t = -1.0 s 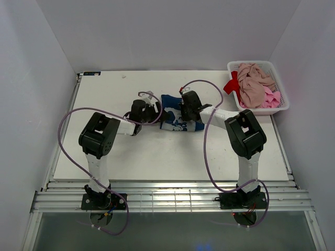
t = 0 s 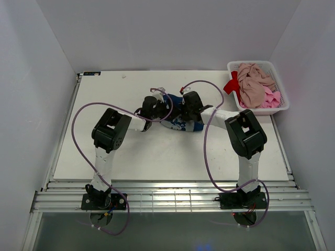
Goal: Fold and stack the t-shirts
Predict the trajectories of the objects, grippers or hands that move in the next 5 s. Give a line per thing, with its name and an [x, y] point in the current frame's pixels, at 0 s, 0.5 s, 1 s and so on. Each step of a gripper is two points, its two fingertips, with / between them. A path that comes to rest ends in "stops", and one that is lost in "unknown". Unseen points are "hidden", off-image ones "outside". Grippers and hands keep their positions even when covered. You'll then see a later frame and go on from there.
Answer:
folded blue t-shirt with white print: [181, 114] [175, 112] [163, 107] [137, 101] [115, 99] [103, 98] [95, 97] [95, 97] [95, 97] [94, 97] [93, 100]
robot's left gripper: [173, 113]/[182, 112] [175, 113]/[177, 113] [150, 106]/[153, 106] [121, 93]/[125, 93] [101, 96]/[105, 97] [90, 95]/[94, 96] [72, 92]/[82, 91] [106, 72]/[110, 71] [112, 86]/[122, 85] [114, 98]/[114, 98] [111, 103]/[111, 103]
robot's right gripper: [183, 117]/[183, 117] [182, 118]/[186, 117] [197, 119]/[201, 118] [200, 128]/[204, 127] [198, 130]/[202, 129] [197, 131]/[201, 130] [196, 133]/[200, 132] [195, 133]/[199, 132] [195, 133]/[201, 131] [198, 132]/[198, 132] [199, 132]/[199, 132]

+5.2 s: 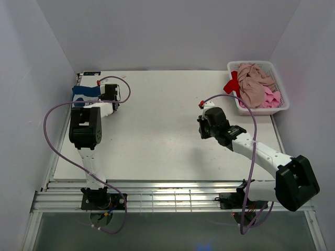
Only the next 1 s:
robot's left gripper: [109, 106]/[109, 106] [110, 104]/[119, 101] [150, 89]/[161, 90]
robot's right gripper: [200, 130]/[200, 130] [199, 134]/[205, 133] [201, 126]/[209, 124]

